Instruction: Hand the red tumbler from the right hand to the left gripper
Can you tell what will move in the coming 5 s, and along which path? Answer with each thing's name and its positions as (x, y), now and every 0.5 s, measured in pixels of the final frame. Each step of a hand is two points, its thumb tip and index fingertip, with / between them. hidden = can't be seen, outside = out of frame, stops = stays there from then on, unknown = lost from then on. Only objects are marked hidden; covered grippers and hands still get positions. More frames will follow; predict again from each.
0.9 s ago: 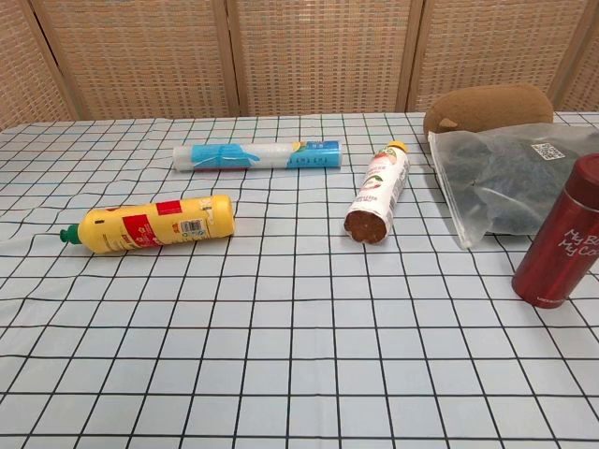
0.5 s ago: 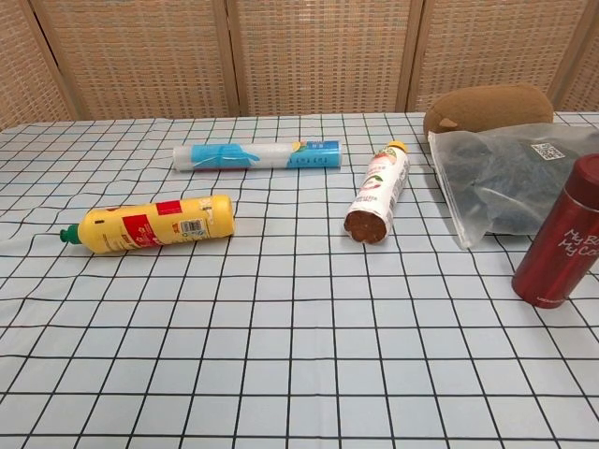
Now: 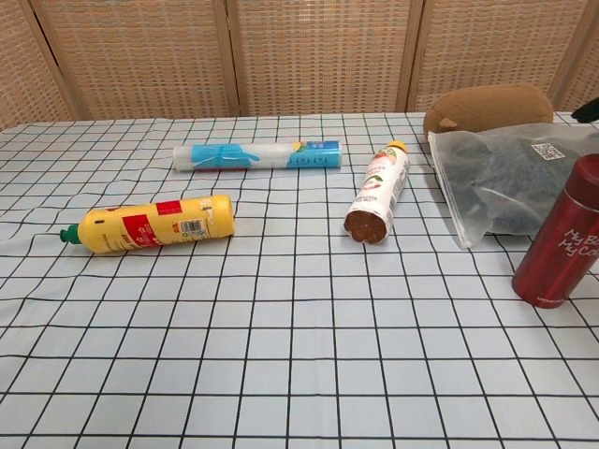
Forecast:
red tumbler: (569, 232) (569, 232) (568, 228) (526, 156) (430, 116) (346, 148) (327, 147) (325, 142) (326, 137) (321, 133) (277, 121)
left robot hand: outside outside outside (0, 201)/(5, 75) (141, 190)/(176, 72) (264, 203)/(283, 109) (332, 210)/(341, 132) (353, 196)/(350, 151) (368, 186)/(358, 161) (359, 181)/(349, 157) (319, 169)/(310, 142)
right robot hand: (597, 168)/(573, 116) (597, 203)/(553, 171) (597, 214)/(558, 188) (554, 156)/(513, 115) (450, 113)/(413, 70) (358, 147)/(329, 100) (338, 144)/(310, 95) (338, 137)/(312, 89) (342, 130)/(313, 85) (394, 65)/(379, 0) outside

